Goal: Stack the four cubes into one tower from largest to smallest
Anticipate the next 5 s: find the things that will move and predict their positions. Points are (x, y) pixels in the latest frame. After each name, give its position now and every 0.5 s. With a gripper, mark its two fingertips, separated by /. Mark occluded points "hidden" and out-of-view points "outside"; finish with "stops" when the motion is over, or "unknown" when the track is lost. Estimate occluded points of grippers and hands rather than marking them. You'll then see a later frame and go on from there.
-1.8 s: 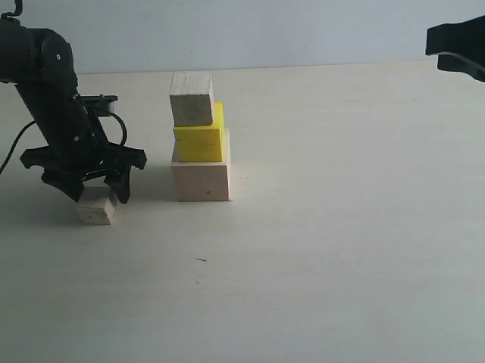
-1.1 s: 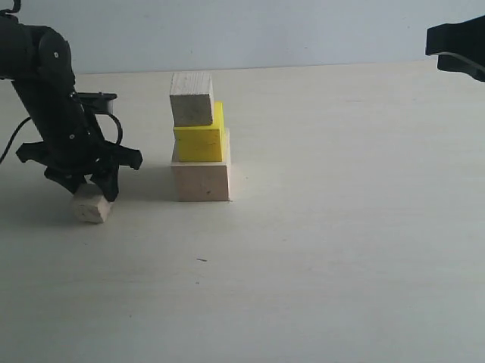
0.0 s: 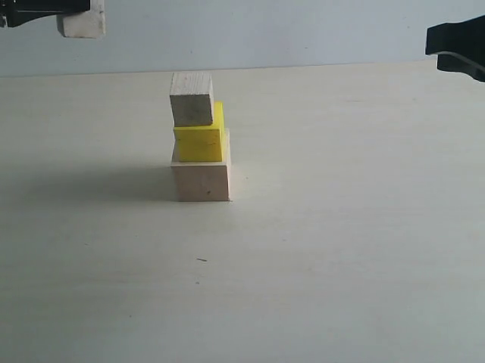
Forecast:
smallest wooden cube: (81, 17) (130, 32) (162, 43) (167, 49) (167, 33) (179, 44) (187, 52) (192, 57) (192, 58) (192, 60) (192, 63)
robot's left gripper: outside (129, 13)/(136, 27) (171, 2)/(178, 20) (172, 16)/(178, 34) (172, 7)/(179, 27) (191, 17)/(196, 39) (195, 26)/(199, 48) (198, 35)/(202, 56) (198, 35)/(202, 57) (198, 40)/(201, 62) (198, 42)/(202, 63)

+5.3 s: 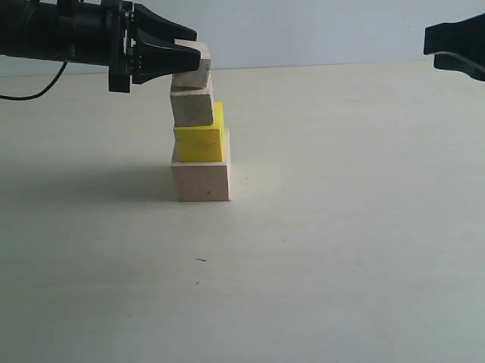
robot's left gripper: (198, 41)/(202, 62) (197, 33)/(203, 64) outside/(194, 19) outside outside stops
robot's right gripper: (437, 58)/(438, 58) (438, 56)/(438, 56) (438, 54)/(439, 55) outside outside stops

